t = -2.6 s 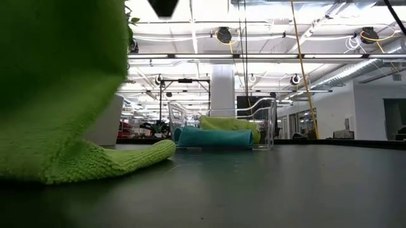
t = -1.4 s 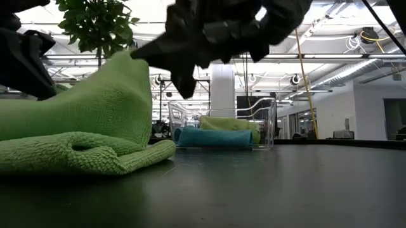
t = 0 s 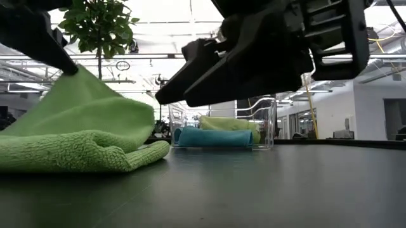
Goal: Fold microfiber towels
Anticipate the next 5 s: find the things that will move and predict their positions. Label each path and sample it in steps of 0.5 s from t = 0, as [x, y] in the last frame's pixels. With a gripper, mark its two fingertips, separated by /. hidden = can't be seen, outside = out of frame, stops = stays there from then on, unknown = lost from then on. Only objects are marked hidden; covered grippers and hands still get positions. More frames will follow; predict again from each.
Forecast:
green microfiber towel: [77, 129] [77, 135] [76, 137] [74, 136] [74, 142] [76, 152] [78, 157] [79, 159] [84, 161] [93, 163] [101, 165]
left gripper: [78, 69]/[73, 74] [90, 81]/[86, 85] [96, 85]/[92, 89] [97, 84]/[92, 88] [89, 94]/[84, 98] [74, 111]/[70, 113] [70, 114]/[65, 116] [72, 108]/[68, 111] [77, 113]/[73, 116] [85, 126]/[80, 128] [93, 138]/[88, 141]
right gripper: [187, 100]/[157, 99] [137, 80]/[125, 106] [97, 129]/[98, 119] [80, 158]/[87, 126] [80, 159]/[88, 137] [85, 169]/[94, 155] [95, 174]/[104, 162] [107, 176]/[117, 161] [133, 170]/[140, 158] [167, 159]/[169, 152] [200, 148]/[199, 147]

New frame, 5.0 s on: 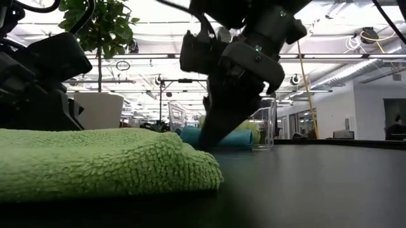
green microfiber towel: [101, 165] [101, 163] [100, 162] [99, 161] [99, 159] [105, 159] [111, 159] [137, 129] [178, 80] [219, 30] [216, 48]
left gripper: [93, 138]/[88, 141] [95, 138]/[90, 141] [97, 138]/[93, 141] [98, 138]/[94, 141] [103, 138]/[98, 141] [115, 138]/[110, 141] [120, 138]/[115, 141] [119, 123]/[115, 127] [116, 98]/[112, 103] [112, 73]/[110, 79] [121, 75]/[118, 80]
right gripper: [200, 148]/[199, 147] [191, 132]/[191, 143] [181, 116]/[183, 139] [184, 123]/[186, 147] [186, 132]/[193, 156] [177, 138]/[189, 156] [182, 146]/[190, 155] outside outside outside outside

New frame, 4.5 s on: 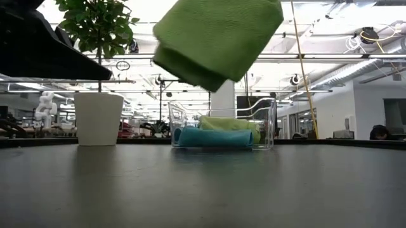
green microfiber towel: [219, 30] [216, 48] [213, 65] [211, 82] [209, 82] [194, 78] [177, 73] [174, 73] [181, 78] [170, 80] [157, 82]
left gripper: [112, 73]/[110, 79] [121, 75]/[118, 80] [129, 77]/[127, 81] [138, 79]/[135, 83] [162, 20]/[159, 25] [171, 10]/[168, 17] [176, 13]/[173, 21] [180, 10]/[177, 17] [183, 3]/[180, 7] outside outside

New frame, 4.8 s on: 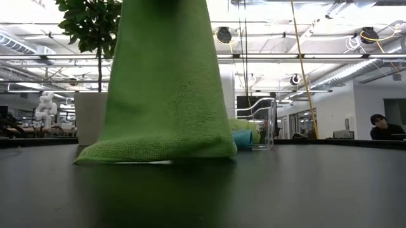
green microfiber towel: [162, 82] [149, 82] [111, 58] [104, 56] [124, 62] [130, 52] [134, 45] [139, 43] [149, 43] [158, 45] [161, 48]

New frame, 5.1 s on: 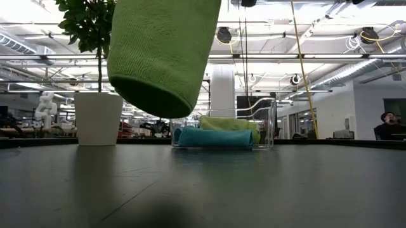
green microfiber towel: [162, 48] [169, 51] [181, 56] [206, 63] [232, 68] [233, 68] [229, 64] [228, 59] [227, 55] [226, 44] [229, 34]

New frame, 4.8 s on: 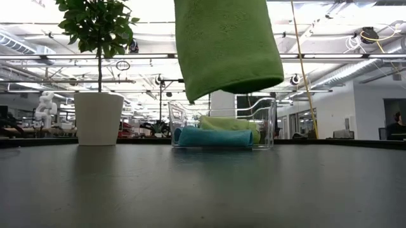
green microfiber towel: [227, 38] [232, 29] [231, 32] [232, 34] [237, 34] [254, 28] [244, 27] [235, 30] [192, 30] [160, 29] [159, 43]

